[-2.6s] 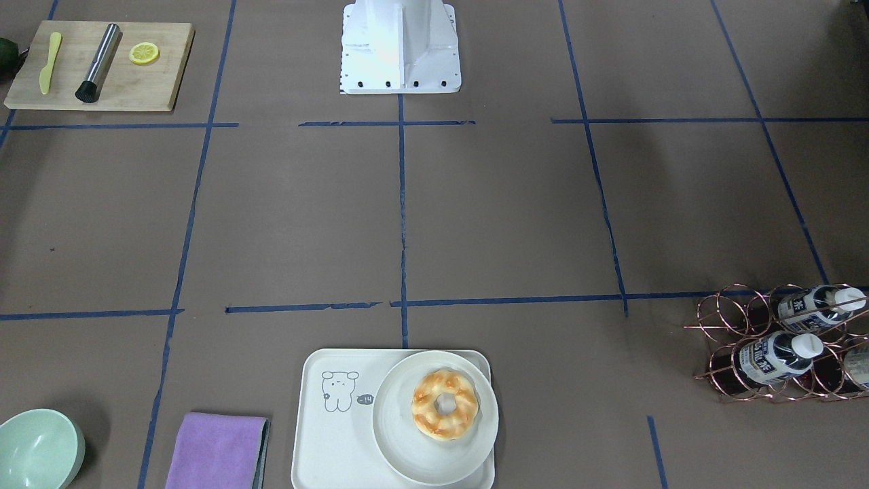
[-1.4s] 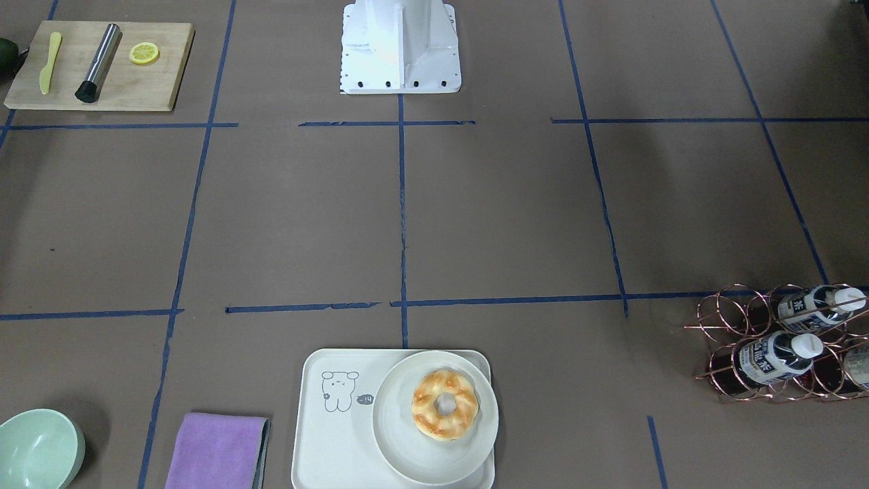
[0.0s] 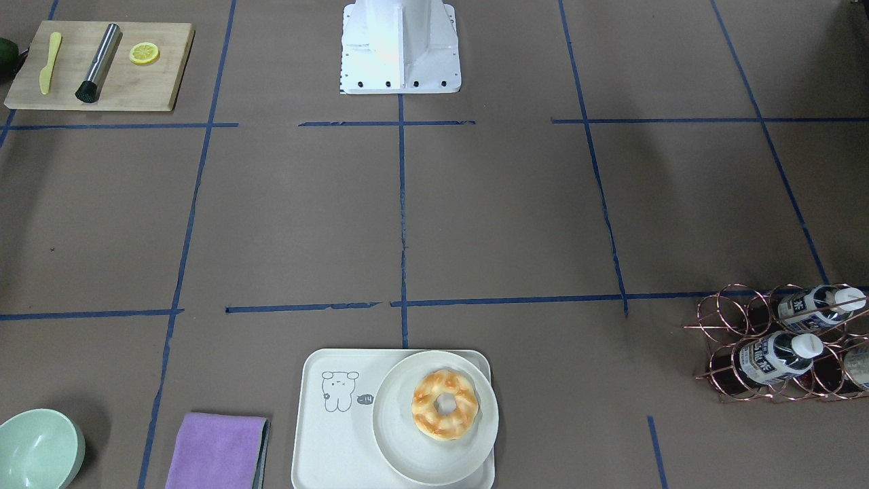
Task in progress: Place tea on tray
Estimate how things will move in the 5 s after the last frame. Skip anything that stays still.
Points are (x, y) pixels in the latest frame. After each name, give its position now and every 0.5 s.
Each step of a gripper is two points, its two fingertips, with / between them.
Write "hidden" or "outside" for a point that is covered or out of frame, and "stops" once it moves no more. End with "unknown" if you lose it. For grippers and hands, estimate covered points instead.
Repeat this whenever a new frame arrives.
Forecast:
dark tea bottle with white cap: (804, 310) (804, 310) (804, 310) (804, 310) (803, 310) (802, 310) (802, 309) (825, 304) (832, 280) (829, 244) (747, 206)
robot's left gripper: outside outside/(850, 196) outside/(844, 235) outside/(822, 277) outside/(822, 294) (867, 306)/(822, 306) (856, 309)/(830, 308) outside/(859, 304) outside outside (843, 174)/(817, 174)

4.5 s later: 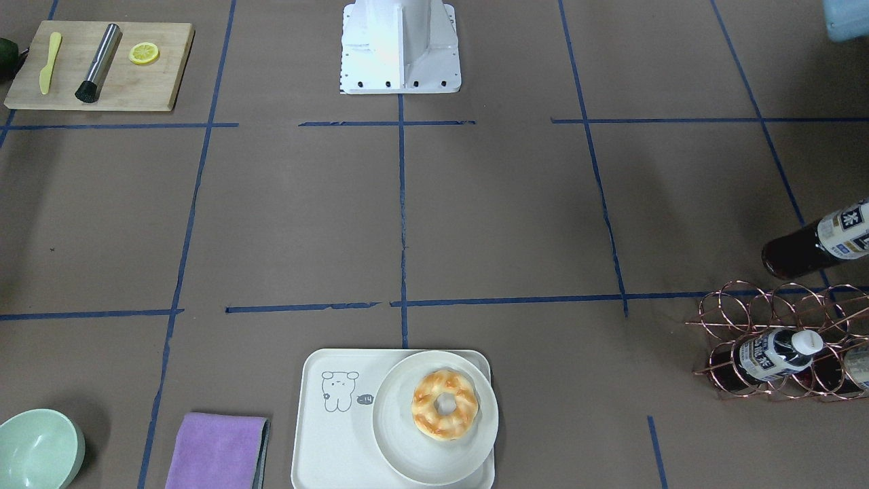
dark tea bottle with white cap: (828, 240) (739, 202) (625, 196) (507, 194) (422, 194) (414, 199) (406, 204) stops
robot's left gripper: outside (824, 174)/(799, 174) (609, 161)/(585, 161) (482, 162)/(460, 162) (432, 177)/(410, 177) (423, 182)/(403, 183) (420, 185)/(399, 186) (425, 182)/(392, 184) (435, 168)/(377, 169) (500, 162)/(440, 161) (629, 167)/(566, 167)

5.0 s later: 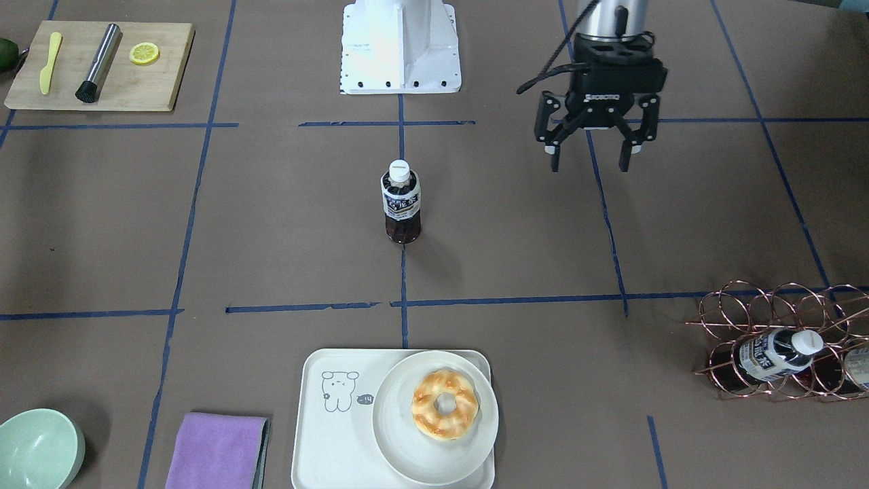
dark tea bottle with white cap: (402, 204) (402, 204) (402, 204) (402, 204) (402, 204) (402, 204) (402, 204) (401, 204) (400, 205) (395, 209) (372, 238)
robot's left gripper: (622, 168)/(559, 168) (742, 156)/(677, 157) (813, 142)/(745, 142) (846, 132)/(777, 130) (859, 126)/(791, 123) stops
robot's right gripper: outside (50, 204)/outside (233, 159)/(172, 169) (351, 127)/(289, 133) (402, 145)/(343, 147) (426, 161)/(370, 162) (421, 170)/(375, 170) (418, 172)/(377, 171) (412, 173)/(382, 173) (407, 173)/(386, 173) (382, 190)/(359, 190)

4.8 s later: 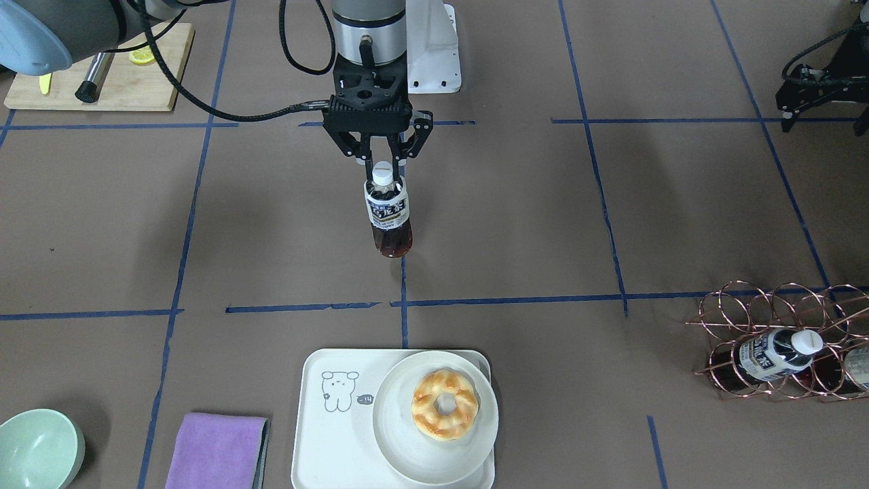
dark tea bottle with white cap: (388, 213) (342, 285) (321, 356) (313, 398) (319, 403) stops
robot's left gripper: (858, 128)/(791, 125) (858, 128)/(791, 125) (858, 129)/(790, 125) (858, 129)/(790, 125) (858, 129)/(790, 125) (858, 130)/(790, 126) (858, 131)/(790, 126) (858, 131)/(790, 127) outside/(806, 129) outside outside
robot's right gripper: (395, 178)/(373, 177) (347, 243)/(322, 243) (314, 348)/(288, 347) (309, 382)/(283, 381) (315, 388)/(289, 387) (320, 383)/(295, 383) (328, 382)/(281, 382) (338, 370)/(265, 372) (244, 273)/(167, 281) (78, 194)/outside outside

